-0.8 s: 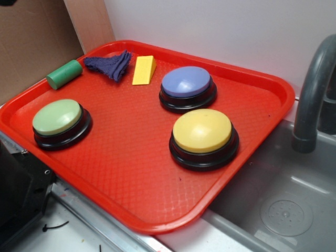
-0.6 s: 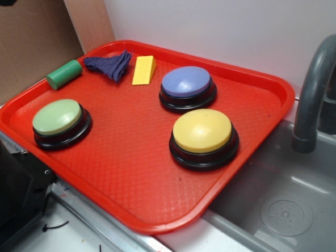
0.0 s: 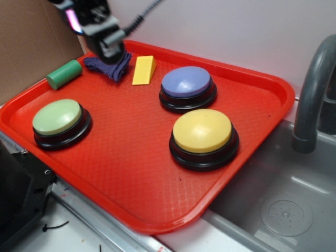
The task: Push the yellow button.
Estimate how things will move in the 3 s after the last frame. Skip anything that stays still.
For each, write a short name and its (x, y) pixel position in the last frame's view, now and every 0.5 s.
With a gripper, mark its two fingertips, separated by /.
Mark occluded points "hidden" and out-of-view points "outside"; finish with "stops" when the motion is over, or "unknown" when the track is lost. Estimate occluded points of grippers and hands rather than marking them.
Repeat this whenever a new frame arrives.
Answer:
robot's right gripper: (102, 39)/(126, 60) (183, 74)/(200, 105) (201, 112)/(215, 142) (218, 118)/(233, 147) (195, 104)/(209, 133) (175, 83)/(191, 109) (162, 71)/(180, 96)

